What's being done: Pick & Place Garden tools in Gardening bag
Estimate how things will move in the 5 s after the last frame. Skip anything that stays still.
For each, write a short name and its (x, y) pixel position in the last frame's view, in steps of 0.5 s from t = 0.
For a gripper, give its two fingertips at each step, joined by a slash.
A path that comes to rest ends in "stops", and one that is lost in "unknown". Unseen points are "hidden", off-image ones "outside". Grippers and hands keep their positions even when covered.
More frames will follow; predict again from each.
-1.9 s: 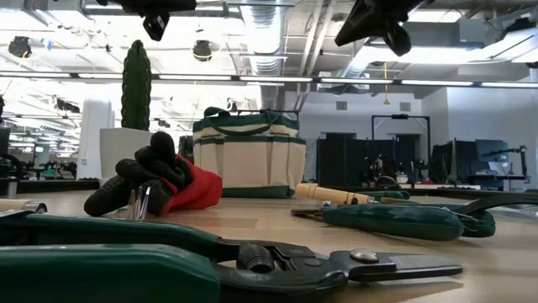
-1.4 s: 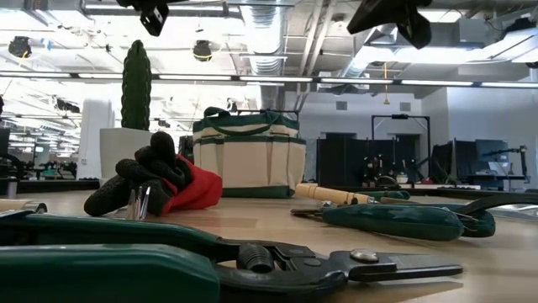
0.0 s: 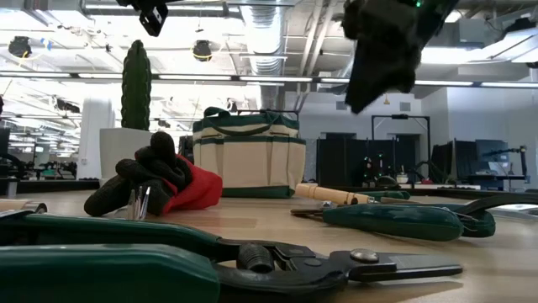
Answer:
wooden-handled trowel: (355, 196) (355, 196) (355, 196) (355, 196) (355, 196) (355, 196) (356, 196) (361, 186) (366, 139) (360, 61) (328, 52)
robot's right gripper: (346, 105)/(352, 113) (346, 175)/(352, 176) (342, 199)/(348, 199) (339, 202)/(344, 202) (340, 202)/(344, 203) (338, 202)/(342, 203) (339, 215)/(343, 214) (337, 197)/(340, 198) (326, 132)/(329, 135) (332, 53)/(335, 57) (333, 31)/(336, 35)

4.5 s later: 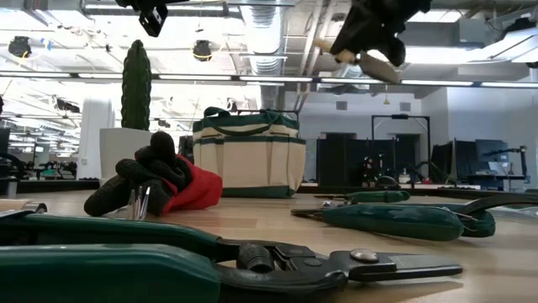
wooden-handled trowel: (360, 61) (328, 52) (295, 42) (263, 32) (259, 60) (255, 87) (251, 106) (249, 111) (253, 116) hidden hidden
beige and green gardening bag: (249, 155) (249, 155) (249, 155) (249, 155) (249, 155) (249, 155) (249, 155) (249, 155) (255, 155) (260, 155) (265, 155)
robot's left gripper: outside outside (193, 2)/(193, 1) (191, 2)/(191, 2) (190, 14)/(189, 14) (190, 16)/(190, 15) stops
robot's right gripper: (332, 53)/(335, 57) (333, 31)/(336, 35) (302, 8)/(304, 12) (248, 24)/(251, 27) (234, 66)/(235, 68) (236, 90)/(237, 91) (239, 109)/(240, 111) (239, 109)/(240, 110) (246, 115)/(247, 117) (257, 137)/(258, 138) (256, 136)/(257, 139)

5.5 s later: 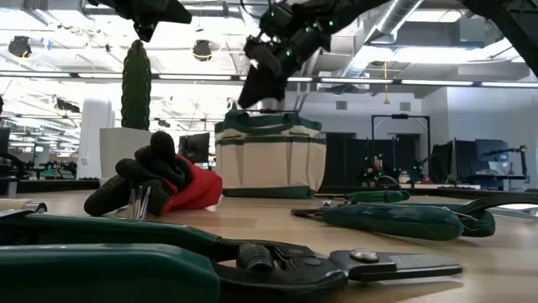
robot's right gripper: (238, 102)/(241, 106) (245, 63)/(246, 66) (259, 50)/(259, 50) (266, 10)/(266, 10) outside outside (348, 34)/(348, 34) (366, 68)/(366, 68) (363, 89)/(363, 89) (366, 129)/(371, 131) (376, 174)/(382, 173)

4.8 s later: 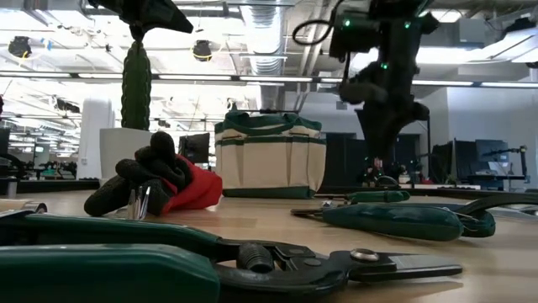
green-handled pruning shears: (367, 197) (367, 197) (367, 197) (367, 197) (367, 197) (362, 196) (368, 193) (384, 168) (385, 100) (362, 38) (324, 36)
robot's right gripper: (372, 158)/(378, 159) (375, 190)/(380, 189) (367, 189)/(372, 189) (363, 188)/(368, 187) (364, 198)/(369, 197) (372, 204)/(374, 203) (387, 201)/(388, 200) (396, 173)/(396, 172) (395, 102)/(397, 102) (362, 41)/(363, 42) (321, 38)/(321, 39)

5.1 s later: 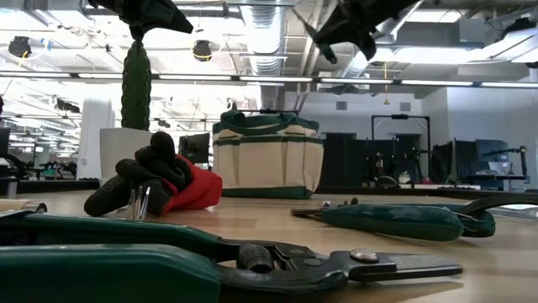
green-handled pruning shears: (316, 37) (274, 44) (262, 83) (263, 100) hidden hidden hidden hidden hidden hidden hidden
robot's right gripper: (313, 40)/(314, 42) (280, 54)/(280, 55) (274, 99)/(275, 99) (276, 111)/(276, 111) (275, 129)/(275, 129) (288, 142)/(288, 143) (290, 143)/(290, 144) (289, 139)/(289, 141) (265, 83)/(266, 86) (267, 49)/(268, 52) (266, 40)/(267, 45)

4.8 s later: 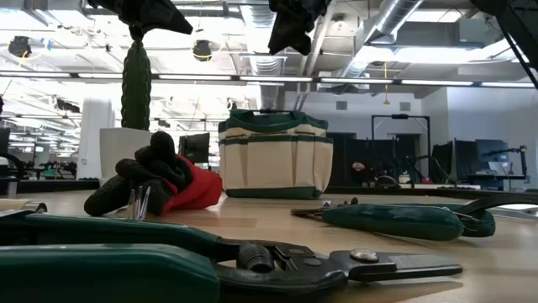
robot's left gripper: (192, 29)/(192, 29) (192, 29)/(192, 29) (189, 38)/(189, 38) (181, 68)/(181, 68) (173, 54)/(173, 54) (170, 52)/(170, 51) stops
robot's right gripper: (269, 47)/(270, 51) (261, 29)/(262, 35) (268, 12)/(268, 16) outside outside outside outside outside outside (314, 31)/(315, 31) (342, 38)/(342, 38)

